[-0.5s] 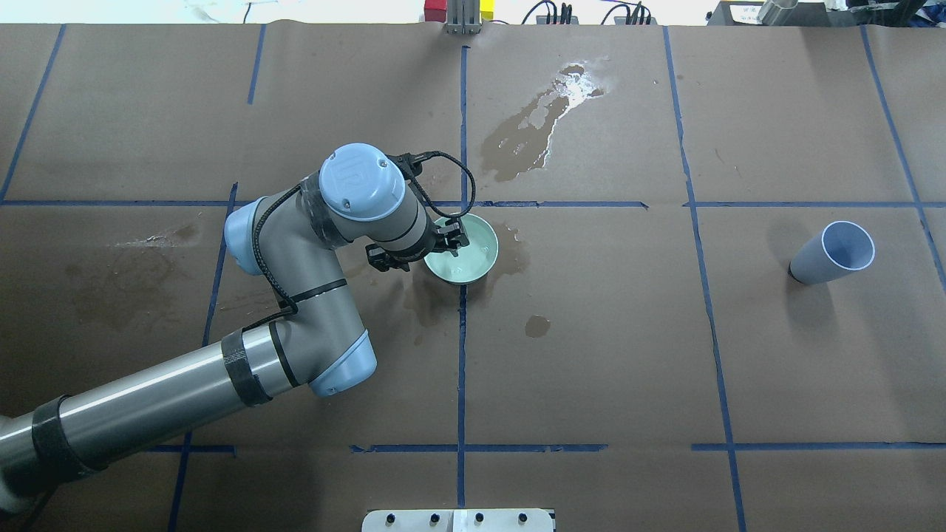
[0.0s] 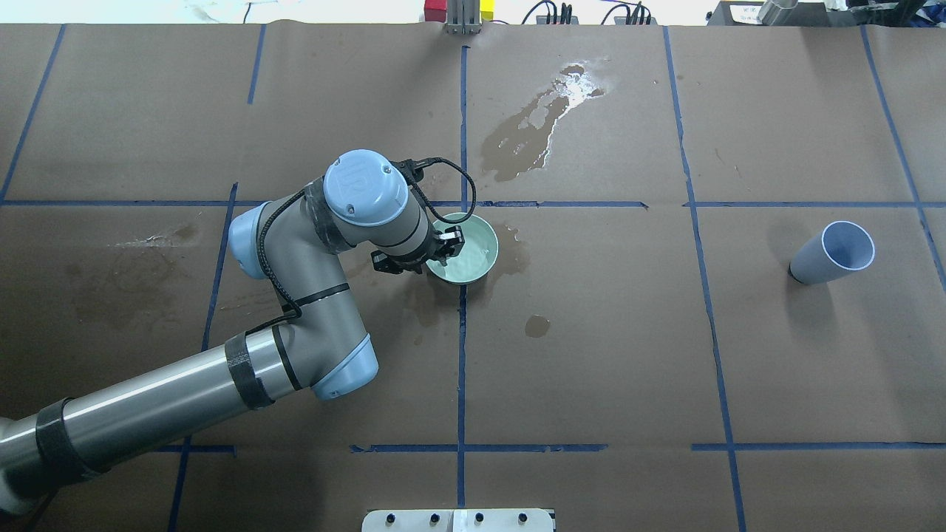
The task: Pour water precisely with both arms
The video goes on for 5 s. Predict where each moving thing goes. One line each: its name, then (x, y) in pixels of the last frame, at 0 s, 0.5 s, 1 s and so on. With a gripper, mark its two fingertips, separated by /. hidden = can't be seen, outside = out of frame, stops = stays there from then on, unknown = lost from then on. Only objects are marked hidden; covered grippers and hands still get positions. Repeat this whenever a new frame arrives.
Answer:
pale green bowl: (461, 248) (442, 237) (423, 226) (365, 211) (229, 188) (127, 197) (41, 223) (37, 229) (56, 242) (72, 256) (84, 263)
robot's left gripper: (425, 267)/(436, 264) (430, 265)/(431, 265) (416, 246)/(417, 245) (332, 220)/(334, 219) (203, 195)/(205, 195) (77, 197)/(79, 197) (14, 226)/(15, 226) (11, 236)/(12, 236) (30, 247)/(32, 247) (47, 260)/(48, 260) (55, 264)/(60, 264)

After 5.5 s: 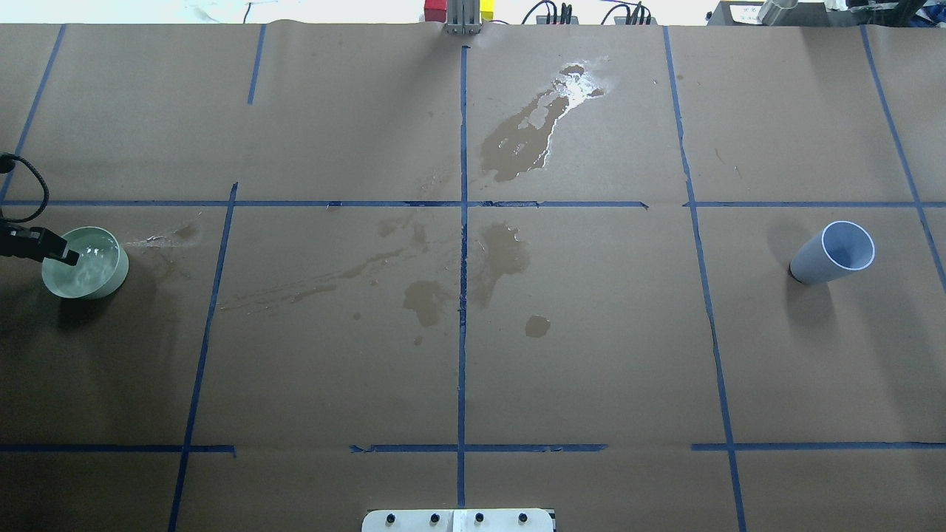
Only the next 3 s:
robot's left gripper: (45, 255)/(75, 256) outside/(44, 229) outside outside outside outside outside

